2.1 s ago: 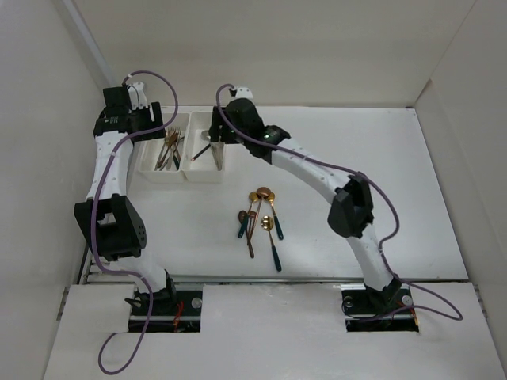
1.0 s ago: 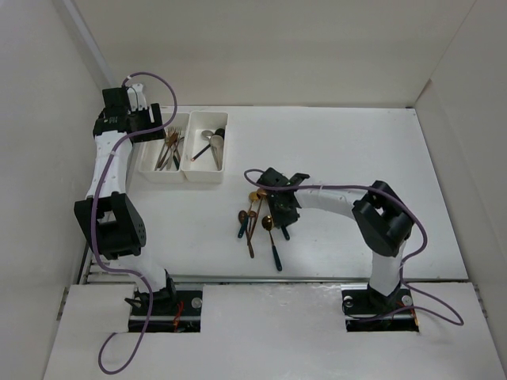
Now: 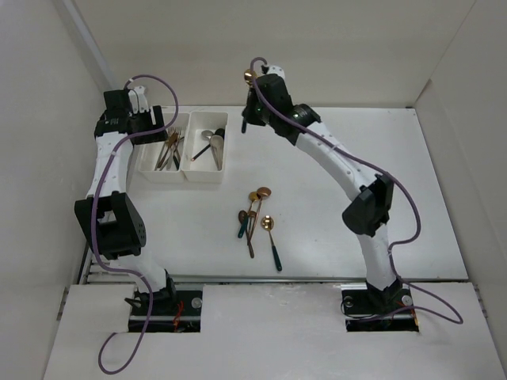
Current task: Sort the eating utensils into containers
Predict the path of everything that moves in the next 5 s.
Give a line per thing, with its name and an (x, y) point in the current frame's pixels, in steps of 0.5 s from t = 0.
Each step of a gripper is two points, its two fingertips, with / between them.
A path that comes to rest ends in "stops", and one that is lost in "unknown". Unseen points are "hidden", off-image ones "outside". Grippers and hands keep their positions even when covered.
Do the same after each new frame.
gold spoon with green handle: (247, 98) hidden hidden (203, 153) (203, 153) (203, 153) (203, 153) (203, 153) (203, 153) hidden (203, 153)
matte gold spoon with green handle: (247, 214) (247, 214) (247, 214) (247, 214) (244, 215) (239, 218) (237, 216) (234, 216) (235, 214) (239, 170) (216, 127)
brown wooden spoon: (246, 232) (246, 232) (246, 232) (246, 232) (239, 234) (231, 225) (235, 220) (238, 218) stops
robot's left gripper: (147, 138)/(167, 136) (148, 141)/(168, 138) (187, 146)/(204, 148) (240, 213)/(247, 219) (240, 221)/(248, 230) (243, 218)/(245, 220) (243, 213)/(248, 217) (229, 214)/(235, 220) (225, 221)/(227, 223) (230, 177)/(233, 179) (211, 140)/(217, 140)
robot's right gripper: (246, 114)/(247, 114) (204, 142)/(213, 142) (233, 127)/(252, 130) (315, 159)/(332, 168) (321, 164)/(339, 174) (320, 170)/(338, 179) (316, 173)/(335, 180) (316, 172)/(335, 179) (316, 173)/(335, 179) (313, 175)/(332, 180) (293, 192)/(316, 195)

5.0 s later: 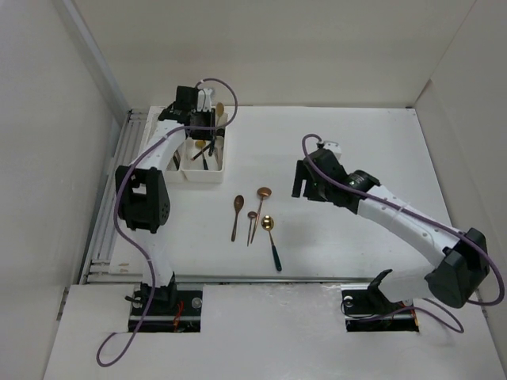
matte gold spoon with green handle: (216, 127) (204, 142) (204, 142) (204, 142) (204, 142) (202, 150) (202, 150) (202, 150) hidden hidden hidden
large shiny gold spoon with green handle: (272, 241) (272, 241) (274, 241) (246, 124) hidden (197, 144) (197, 144) (197, 144) (197, 144) (197, 144) hidden
brown wooden spoon: (237, 215) (237, 215) (237, 215) (237, 215) (237, 215) (237, 215) (237, 215) (238, 215) (234, 176) (213, 157) hidden
robot's left gripper: (211, 137)/(216, 137) (193, 147)/(203, 147) (176, 144)/(188, 144) (189, 191)/(200, 194) (180, 184)/(192, 186) (210, 196)/(221, 199) (228, 218)/(240, 224) (238, 216)/(240, 216) (228, 122)/(230, 123) (206, 136)/(219, 137) (241, 134)/(256, 140)
robot's right gripper: (295, 190)/(318, 192) (271, 245)/(292, 240) (277, 257)/(280, 256) (245, 148)/(248, 148) (205, 146)/(210, 145) (218, 119)/(241, 118) (299, 133)/(324, 141) (327, 141)/(350, 153) (321, 145)/(344, 156) (320, 146)/(344, 157) (318, 148)/(342, 158)

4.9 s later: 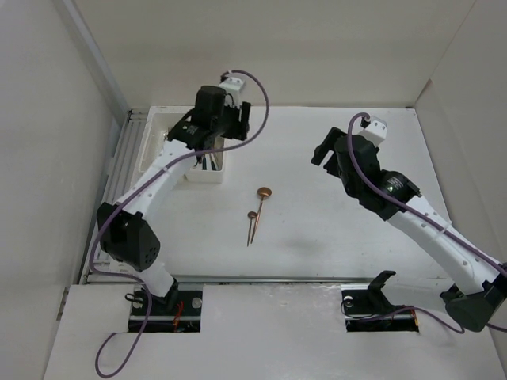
long copper spoon: (259, 210) (259, 210) (262, 209) (264, 170) (218, 113) (207, 144) stops
small copper spoon: (250, 225) (250, 225) (231, 214) hidden (193, 192) (193, 192) hidden hidden hidden hidden (249, 206)
robot's left gripper: (231, 123)/(247, 128) (253, 210)/(265, 219) (263, 208)/(265, 209) (277, 166)/(278, 167) (209, 107)/(215, 109) (191, 133)/(208, 149) (189, 196)/(192, 217) (195, 197)/(198, 213) (195, 201)/(197, 207) (221, 207)/(224, 215) (259, 213)/(261, 225)
robot's right gripper: (318, 148)/(342, 158) (320, 154)/(345, 164) (325, 158)/(349, 168) (321, 160)/(345, 170) (316, 162)/(340, 170) (313, 159)/(337, 167) stops

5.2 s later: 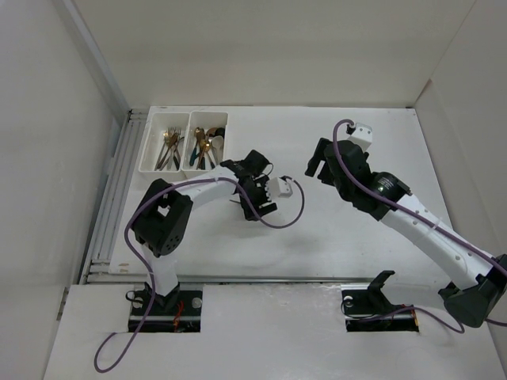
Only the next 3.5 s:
small copper spoon: (249, 206) (249, 206) (252, 186) (234, 126) (204, 153) stops
robot's left gripper: (254, 203)/(258, 219) (239, 196)/(242, 210) (250, 202)/(250, 204) (222, 118)/(224, 119) (193, 139)/(215, 140) (104, 97)/(139, 85) (79, 189)/(111, 175) (81, 195)/(113, 180)
robot's right gripper: (311, 161)/(336, 169) (312, 162)/(337, 170) (313, 162)/(338, 169) (313, 162)/(338, 170) (313, 163)/(339, 170) (312, 164)/(341, 171) (318, 164)/(347, 171) (326, 169)/(356, 176)

